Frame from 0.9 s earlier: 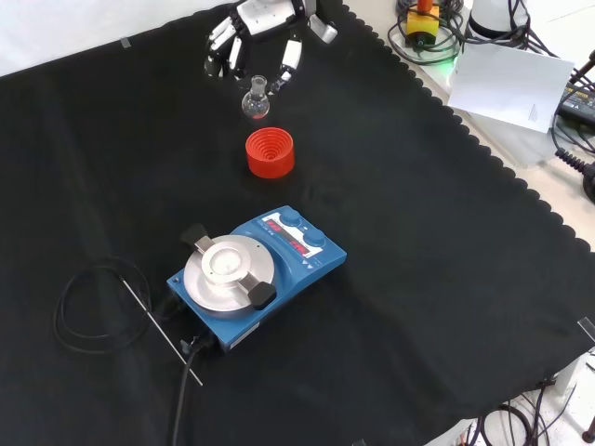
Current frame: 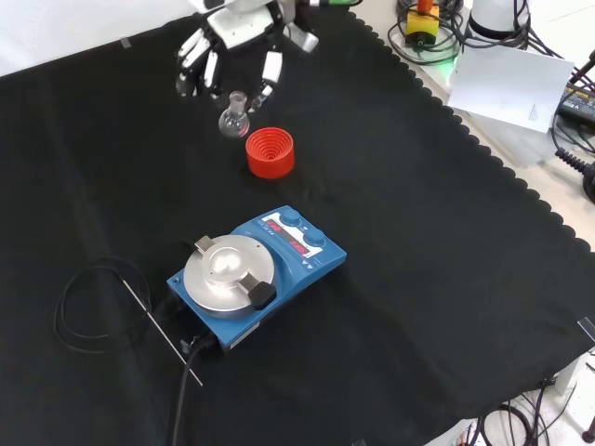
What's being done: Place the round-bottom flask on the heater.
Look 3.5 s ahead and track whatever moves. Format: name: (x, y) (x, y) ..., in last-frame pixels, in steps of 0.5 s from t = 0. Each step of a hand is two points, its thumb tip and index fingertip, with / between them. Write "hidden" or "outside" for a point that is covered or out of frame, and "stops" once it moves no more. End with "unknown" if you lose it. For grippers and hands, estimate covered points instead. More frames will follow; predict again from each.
clear round-bottom flask: (234, 118) (216, 155) (212, 187) (216, 213) (221, 230) (226, 245) (225, 251) (224, 254)
robot hand: (249, 110)/(220, 104) (231, 147)/(201, 144) (228, 178)/(196, 177) (231, 202)/(199, 204) (236, 217)/(203, 223) (241, 231)/(206, 240) (239, 236)/(206, 245) (237, 241)/(206, 248)

